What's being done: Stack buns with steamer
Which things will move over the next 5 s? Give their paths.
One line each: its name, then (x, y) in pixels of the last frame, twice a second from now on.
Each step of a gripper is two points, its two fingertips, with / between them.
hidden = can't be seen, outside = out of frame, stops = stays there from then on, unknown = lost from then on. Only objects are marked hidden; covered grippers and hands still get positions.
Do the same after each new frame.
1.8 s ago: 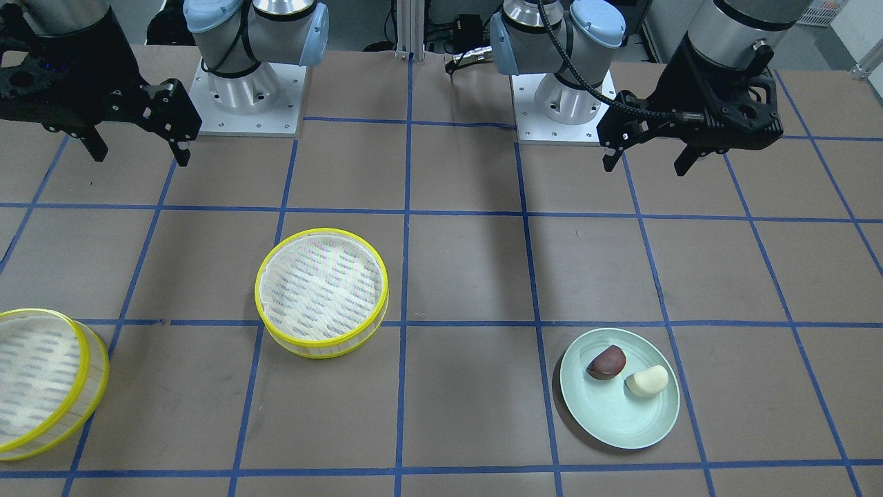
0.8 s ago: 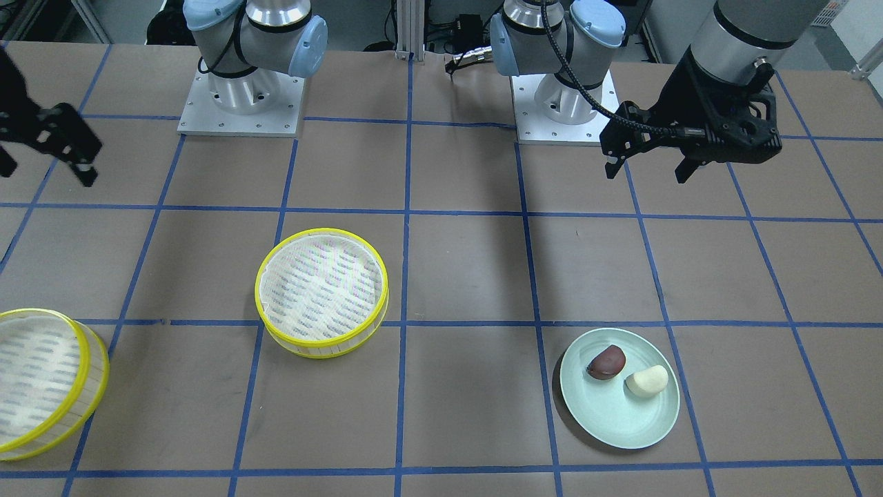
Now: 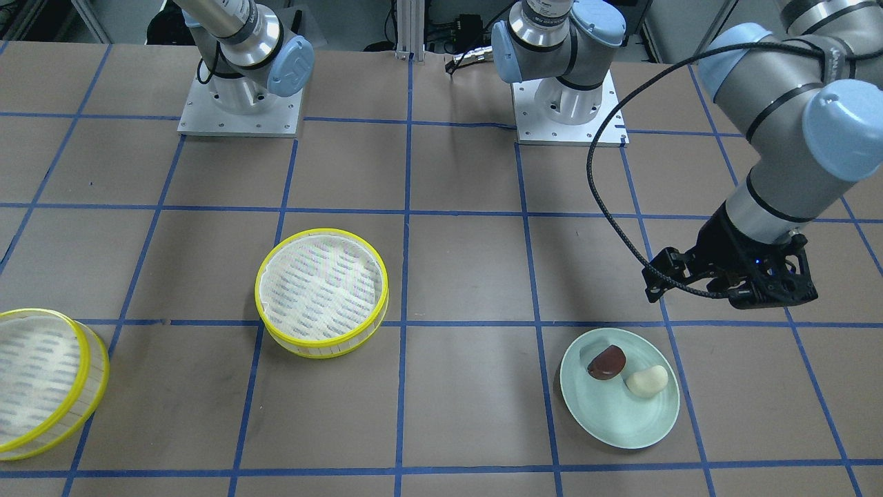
yellow-rimmed steamer tray: (30, 382) (30, 382) (30, 382) (30, 374) (27, 355) (17, 336) (11, 324) (9, 314) (14, 307) (39, 304) (75, 302)
white bun: (647, 381) (647, 381) (647, 381) (647, 381) (650, 380) (658, 379) (606, 367) (509, 343) (387, 299) (350, 279) (326, 272)
robot's left gripper: (706, 293)/(650, 297) (698, 337)/(652, 352) (682, 359)/(641, 378) (668, 370)/(628, 388) (662, 374)/(627, 389) (657, 386)/(647, 390) (639, 372)/(630, 376) (513, 346)/(507, 349) (397, 299)/(391, 301) (355, 273)/(349, 275) (362, 272)/(331, 277)

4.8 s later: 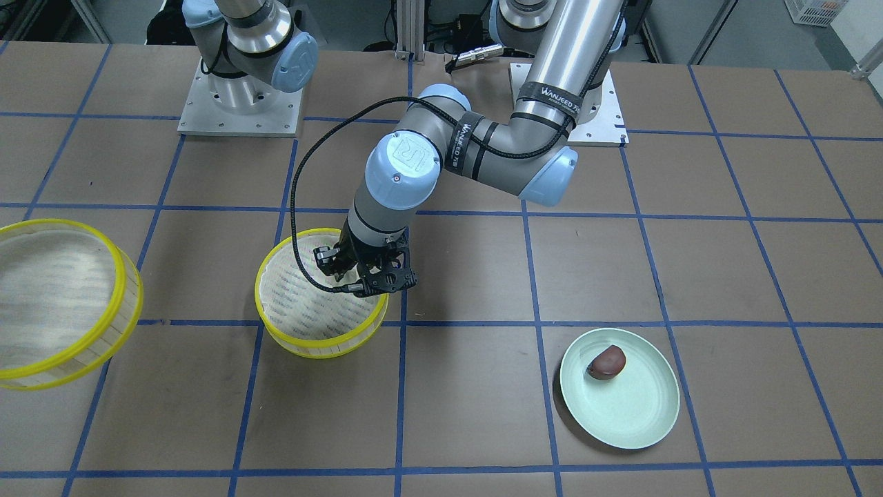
yellow-rimmed steamer tray: (52, 302) (104, 302) (155, 301) (206, 301) (242, 292) (276, 281) (306, 272) (307, 275) (310, 276) (316, 277) (320, 280)
white bun: (328, 268) (324, 277) (319, 287) (315, 296) hidden hidden hidden hidden hidden hidden hidden
brown bun: (606, 363) (606, 363) (606, 363) (606, 363) (606, 363) (606, 363) (606, 363) (606, 363) (606, 365) (611, 369) (627, 370)
robot's left gripper: (355, 273)/(341, 276) (372, 269)/(322, 276) (399, 278)/(346, 280) (493, 308)/(437, 304) (592, 326)/(536, 322) (641, 335)/(587, 323) (643, 356)/(592, 338) (635, 372)/(588, 353) (624, 371)/(586, 356) (617, 371)/(605, 366) (632, 367)/(623, 365)
robot's right gripper: outside outside (37, 280)/(31, 278) (130, 281)/(124, 280) (217, 262)/(211, 261) (234, 259)/(228, 258) (242, 259)/(237, 259) (243, 263)/(237, 262) (245, 264)/(240, 263) (253, 263)/(247, 262) (264, 264)/(232, 261)

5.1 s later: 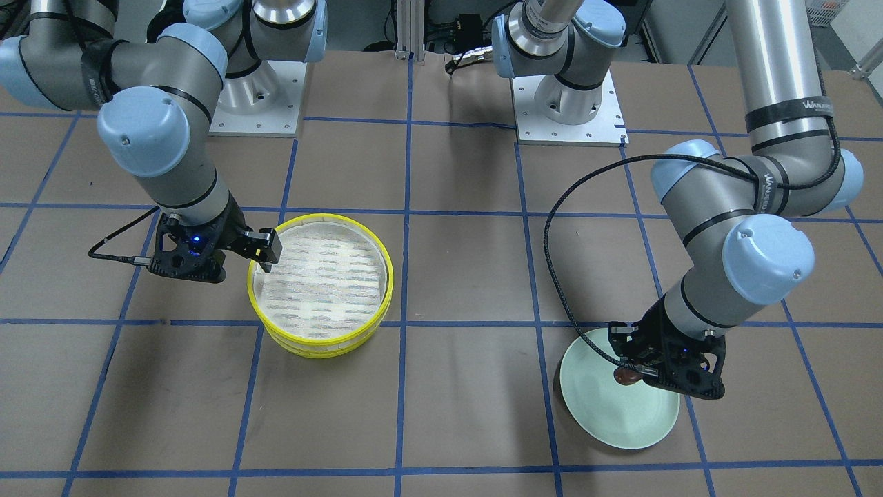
brown bun: (629, 370) (576, 350) (508, 325) (406, 290) (367, 277) stops
robot's left gripper: (631, 365)/(622, 363) (603, 347)/(596, 346) (501, 318)/(495, 319) (394, 282)/(388, 283) (356, 260)/(338, 261) (371, 253)/(319, 258) (383, 257)/(329, 259) (494, 272)/(434, 270) (614, 247)/(548, 245) (662, 190)/(591, 189) (651, 181)/(583, 181)
robot's right gripper: (264, 265)/(228, 260) (228, 246)/(164, 236) (161, 175)/(86, 159) (168, 156)/(90, 142) (211, 146)/(139, 139) (204, 150)/(128, 144) (211, 157)/(136, 153) (218, 155)/(144, 152) (219, 156)/(146, 153) (216, 156)/(142, 153) (214, 155)/(139, 152)

